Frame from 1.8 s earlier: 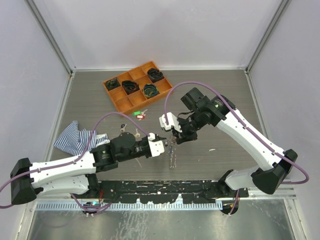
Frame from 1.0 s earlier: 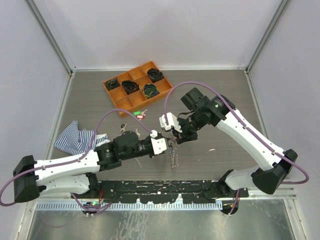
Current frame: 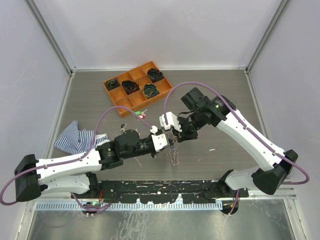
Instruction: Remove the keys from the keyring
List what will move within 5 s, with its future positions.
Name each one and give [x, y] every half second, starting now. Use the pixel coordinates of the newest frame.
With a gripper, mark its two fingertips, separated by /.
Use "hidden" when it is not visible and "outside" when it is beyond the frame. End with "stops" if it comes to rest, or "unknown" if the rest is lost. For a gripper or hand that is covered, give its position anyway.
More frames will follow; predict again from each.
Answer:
large metal keyring with tagged keys: [174, 151] [175, 150] [176, 149] [177, 149] [175, 145] [170, 141] [170, 144] [167, 144] [163, 141] [162, 140] [168, 146]
robot's left gripper: [173, 142]/[174, 143] [173, 140]/[173, 141] [173, 139]/[174, 140] [174, 140]/[174, 140] [171, 137]/[172, 137] [167, 131]/[168, 132] [166, 136]/[166, 137] [166, 137]/[166, 138] [165, 138]/[165, 138] [165, 138]/[165, 138] [167, 136]/[167, 138]
robot's right gripper: [178, 141]/[178, 140] [181, 138]/[181, 138] [181, 137]/[181, 137] [179, 137]/[179, 137] [177, 136]/[177, 136] [173, 132]/[173, 132] [172, 137]/[172, 137] [172, 139]/[172, 139] [171, 140]/[171, 140] [171, 141]/[171, 140] [173, 138]/[173, 137]

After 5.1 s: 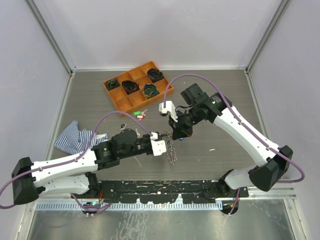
large metal keyring with tagged keys: [170, 149] [175, 153] [179, 157] [180, 155] [178, 153] [175, 156] [175, 156] [175, 157] [175, 158] [175, 155] [176, 155]
robot's left gripper: [167, 136]/[168, 143] [157, 138]/[160, 150] [167, 144]/[167, 148] [170, 145]/[172, 153] [170, 142]/[172, 151] [167, 140]/[170, 154] [170, 141]/[172, 152] [168, 139]/[170, 144] [167, 152]/[167, 155] [174, 156]/[175, 161] [172, 147]/[174, 152]
robot's right gripper: [173, 138]/[173, 137] [179, 140]/[179, 140] [182, 144]/[182, 144] [179, 144]/[179, 144] stops

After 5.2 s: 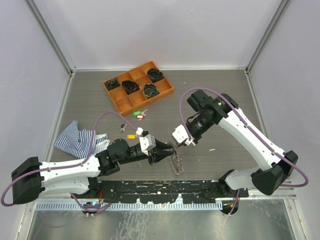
large metal keyring with tagged keys: [175, 158] [176, 157] [174, 156] [176, 156] [177, 155] [174, 153] [174, 153] [173, 153] [171, 152] [172, 153] [173, 145]
robot's left gripper: [172, 147]/[174, 152] [173, 149]/[175, 153] [174, 145]/[175, 147] [174, 145]/[176, 148] [175, 147]/[175, 147] [175, 146]/[176, 146] [175, 145]/[175, 145] [171, 145]/[172, 145] [170, 144]/[170, 144] [170, 144]/[171, 144] [164, 133]/[168, 142]
robot's right gripper: [177, 145]/[177, 145] [178, 145]/[177, 145] [178, 145]/[177, 145] [178, 145]/[178, 145] [178, 144]/[178, 144] [178, 142]/[177, 141] [176, 139]/[174, 135] [176, 145]/[175, 138] [174, 144]/[172, 138] [171, 144]/[171, 144] [174, 136]/[174, 136]

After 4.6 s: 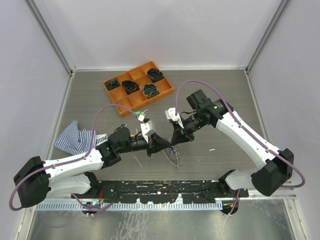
large metal keyring with tagged keys: [172, 153] [174, 142] [173, 135] [173, 130] [170, 129] [170, 130] [170, 133] [170, 133] [170, 133] [172, 138] [174, 147]
robot's left gripper: [170, 143]/[171, 144] [161, 130]/[166, 140] [164, 121]/[174, 134] [163, 113]/[172, 126] [163, 114]/[167, 128] [167, 117]/[170, 130] [169, 120]/[171, 129] [169, 125]/[169, 126] [166, 123]/[166, 124] [167, 130]/[167, 132] [171, 142]/[170, 143]
robot's right gripper: [171, 144]/[171, 144] [175, 129]/[175, 129] [173, 124]/[173, 124] [172, 124]/[172, 124] [170, 123]/[170, 123] [170, 123]/[170, 123] [169, 123]/[169, 123] [169, 123]/[169, 123] [172, 119]/[175, 120] [183, 121]/[181, 103] [174, 132]/[170, 124]

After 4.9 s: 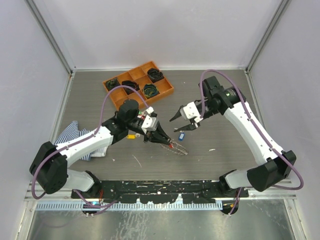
large metal keyring with tagged keys: [174, 147] [175, 148] [175, 151] [173, 151] [167, 149] [179, 141] [181, 142] [182, 142] [181, 141] [179, 141] [177, 142]
robot's left gripper: [171, 142]/[170, 143] [171, 142]/[170, 143] [171, 144]/[170, 145] [170, 145]/[170, 146] [171, 133]/[167, 148] [165, 132]/[167, 141] [174, 127]/[176, 134] [177, 129]/[179, 135] [180, 129]/[181, 132] [181, 132]/[181, 132] [178, 133]/[178, 134]
robot's right gripper: [174, 131]/[170, 121] [173, 140]/[170, 135] [171, 142]/[169, 139] [169, 142]/[169, 142] [171, 142]/[171, 142] [182, 134]/[182, 134] [183, 131]/[183, 131] [182, 131]/[182, 131] [182, 131]/[182, 131] [182, 132]/[182, 132] [185, 131]/[184, 122]

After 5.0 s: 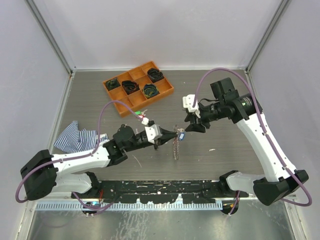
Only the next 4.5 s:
large metal keyring with tagged keys: [177, 142] [178, 131] [176, 131] [175, 132] [175, 132] [174, 133] [175, 134] [178, 136] [180, 139] [179, 139]
robot's left gripper: [177, 133]/[177, 134] [176, 122]/[176, 123] [174, 121]/[174, 122] [174, 122]/[174, 123] [174, 121]/[175, 122] [175, 122]/[175, 122] [176, 122]/[176, 123] [159, 123]/[163, 137] [172, 141]/[173, 147] [174, 138]/[176, 147]
robot's right gripper: [185, 130]/[184, 121] [179, 123]/[178, 114] [179, 121]/[178, 114] [178, 123]/[177, 118] [177, 124]/[176, 120] [177, 123]/[176, 120] [176, 122]/[176, 122] [182, 126]/[182, 126] [182, 131]/[182, 131] [181, 132]/[181, 132]

